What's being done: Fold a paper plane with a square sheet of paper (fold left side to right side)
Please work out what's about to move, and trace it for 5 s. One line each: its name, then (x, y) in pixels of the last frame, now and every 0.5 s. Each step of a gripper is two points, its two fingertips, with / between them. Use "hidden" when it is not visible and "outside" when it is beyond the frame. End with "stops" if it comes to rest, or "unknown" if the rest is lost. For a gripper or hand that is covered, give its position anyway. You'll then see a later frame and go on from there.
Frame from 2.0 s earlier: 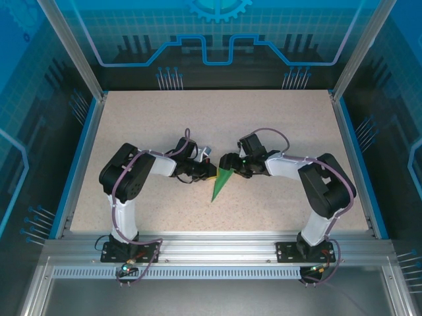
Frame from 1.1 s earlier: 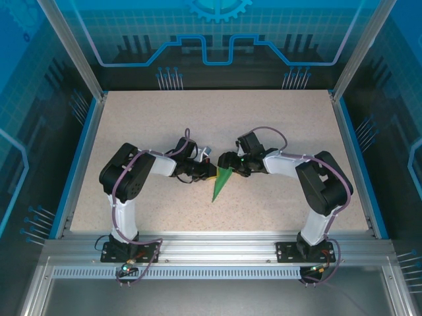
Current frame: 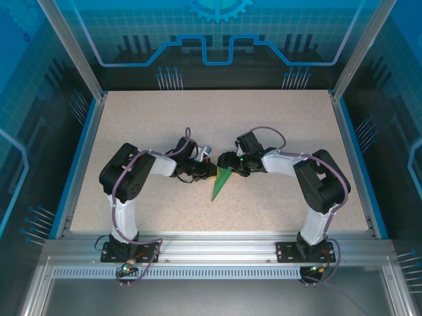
robot's left gripper: (219, 174)/(219, 174) (219, 173)/(219, 173) (219, 175)/(219, 175) (219, 175)/(219, 175) (219, 175)/(219, 175) (219, 175)/(219, 175) (219, 175)/(219, 175) (219, 175)/(219, 175) (215, 170)/(219, 168) (220, 183)/(223, 182) (219, 187)/(222, 187)
robot's right gripper: (220, 165)/(232, 170) (220, 165)/(232, 170) (219, 165)/(232, 170) (220, 164)/(233, 169) (227, 166)/(229, 167) (228, 169)/(228, 169) (228, 171)/(228, 171) stops

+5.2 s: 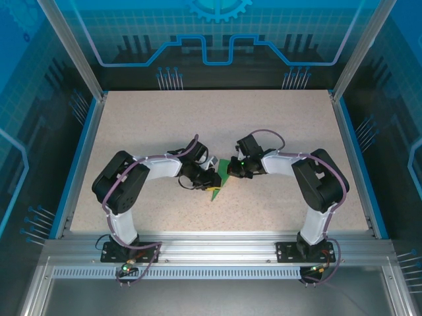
robot's right gripper: (229, 173)/(229, 173) (229, 173)/(229, 173) (232, 170)/(232, 170) (225, 179)/(225, 179) (223, 182)/(223, 182) (223, 181)/(223, 181) (228, 175)/(228, 175) (233, 171)/(233, 171) (236, 166)/(236, 166) (243, 159)/(243, 159) (244, 156)/(244, 156)

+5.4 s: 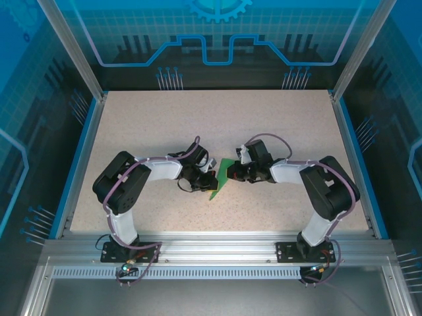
robot's left gripper: (216, 190)/(216, 190) (215, 189)/(215, 189) (216, 192)/(217, 192) (214, 195)/(215, 195) (214, 196)/(215, 196) (213, 197)/(214, 197) (212, 199)/(212, 199) (208, 202)/(209, 202) (216, 192)/(217, 191) (214, 196)/(215, 196) (209, 202)/(210, 202)

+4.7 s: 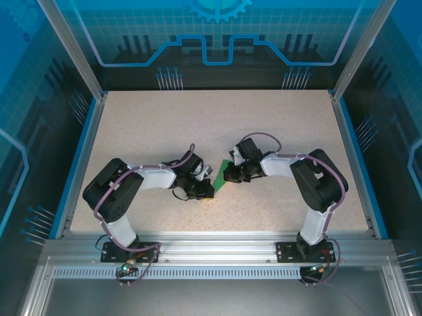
green paper plane: (225, 174) (225, 174) (226, 173) (226, 173) (227, 175) (232, 182) (236, 189) (239, 191) (241, 191) (240, 184) (239, 168)
robot's left gripper: (212, 198)/(213, 198) (206, 205)/(207, 205) (194, 189)/(205, 189) (183, 179)/(199, 178) (182, 180)/(198, 178) (179, 179)/(196, 177) (176, 178)/(193, 176) (175, 179)/(193, 176) (177, 179)/(197, 175) stops
robot's right gripper: (225, 179)/(225, 179) (225, 178)/(225, 178) (228, 159)/(241, 160) (219, 170)/(237, 173) (226, 173)/(232, 174) (226, 166)/(226, 166) (236, 191)/(236, 191) (247, 189)/(252, 190) (241, 193)/(256, 194) (235, 200)/(247, 200) (236, 200)/(240, 200)

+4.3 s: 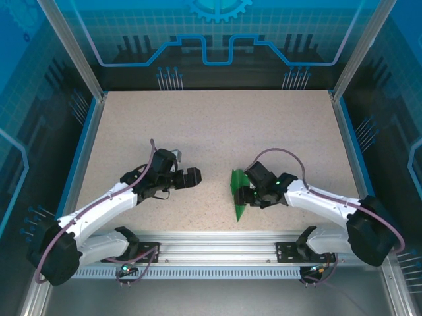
green paper plane: (241, 191) (240, 175) (239, 158) (238, 142) stops
robot's left gripper: (178, 180)/(198, 176) (178, 180)/(198, 176) (177, 181)/(198, 178) (175, 181)/(196, 178) (175, 181)/(196, 179) (175, 182)/(196, 180) (175, 180)/(196, 178) (161, 166)/(183, 162) (135, 153)/(160, 150) (137, 154)/(160, 153) (143, 150)/(165, 152)
robot's right gripper: (238, 200)/(251, 200) (236, 200)/(244, 200) (237, 189)/(237, 189) (236, 149)/(236, 149) (236, 151)/(236, 151) (234, 152)/(238, 152) (233, 151)/(243, 150) (250, 146)/(272, 143) (283, 158)/(307, 159) (277, 149)/(300, 148) (271, 150)/(293, 146)

